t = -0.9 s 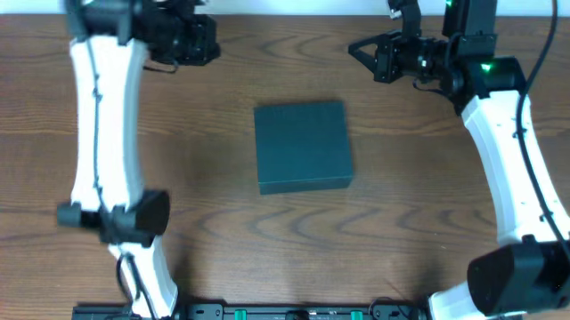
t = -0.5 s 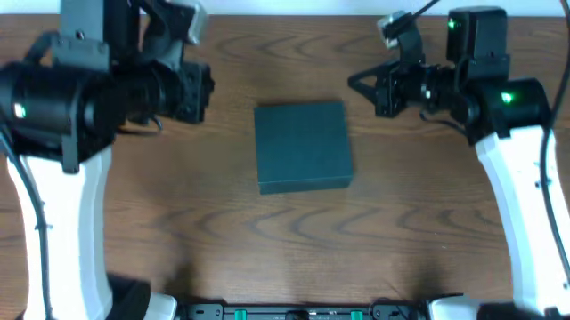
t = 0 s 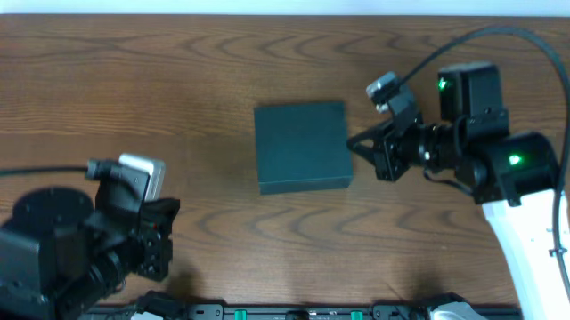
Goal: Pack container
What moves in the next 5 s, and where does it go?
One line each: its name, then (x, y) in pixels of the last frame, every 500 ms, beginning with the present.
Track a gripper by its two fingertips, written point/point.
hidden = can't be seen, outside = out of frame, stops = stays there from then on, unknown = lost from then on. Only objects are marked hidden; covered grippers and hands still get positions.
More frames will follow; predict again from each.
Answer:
left gripper: (178, 203)/(171, 242) (210, 215)/(151, 213) (196, 209)/(135, 208) (162, 193)/(98, 204) (145, 188)/(85, 214) (152, 196)/(102, 224) (157, 202)/(111, 229) stops
right gripper: (348, 145)/(348, 141) (337, 180)/(339, 176) (338, 179)/(340, 175) (338, 179)/(340, 175) (338, 179)/(340, 175) (338, 179)/(340, 175) (338, 179)/(340, 175) (338, 179)/(340, 175) (338, 179)/(340, 175) (341, 204)/(378, 183) (341, 238)/(377, 205)

